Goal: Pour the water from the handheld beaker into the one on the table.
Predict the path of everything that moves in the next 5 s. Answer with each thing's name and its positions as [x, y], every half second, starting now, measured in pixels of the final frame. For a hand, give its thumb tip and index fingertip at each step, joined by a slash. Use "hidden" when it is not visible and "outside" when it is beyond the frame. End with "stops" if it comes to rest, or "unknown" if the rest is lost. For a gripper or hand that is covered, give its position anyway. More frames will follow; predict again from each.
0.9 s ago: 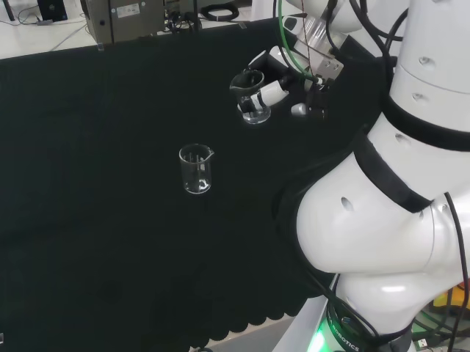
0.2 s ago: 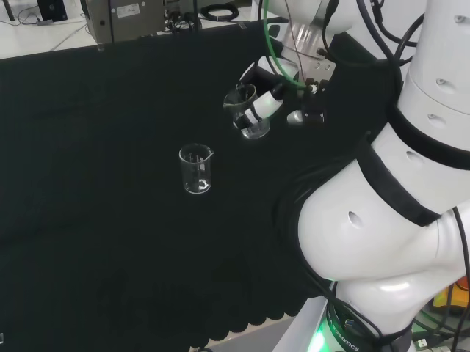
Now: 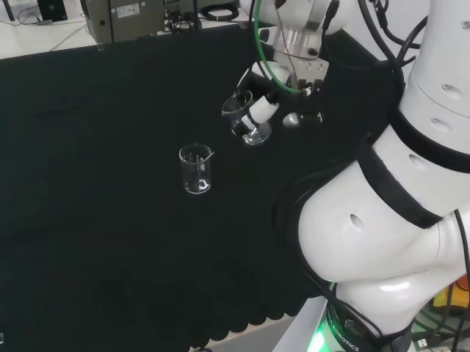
clear glass beaker: [246, 117] [239, 128] [232, 132] [229, 134] [225, 136] stops
five-fingered robot hand: [235, 131]/[236, 92] [230, 142]/[226, 105] [225, 147]/[217, 110] [222, 150]/[211, 113] [220, 153]/[206, 117] [217, 154]/[202, 119] stops

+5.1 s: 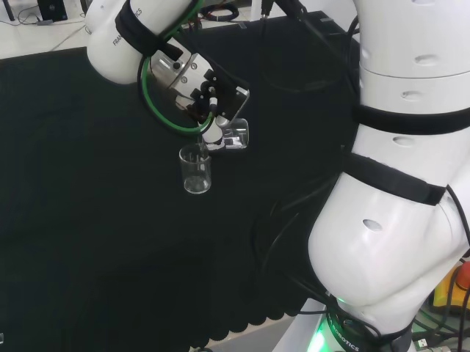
five-fingered robot hand: [218, 153]/[200, 120] [212, 153]/[194, 121] [212, 154]/[194, 122] [211, 155]/[192, 123] [211, 155]/[192, 124] [211, 155]/[191, 124] [211, 155]/[191, 124] [211, 155]/[191, 124] [208, 153]/[189, 122] [208, 153]/[191, 120] [211, 147]/[196, 112]

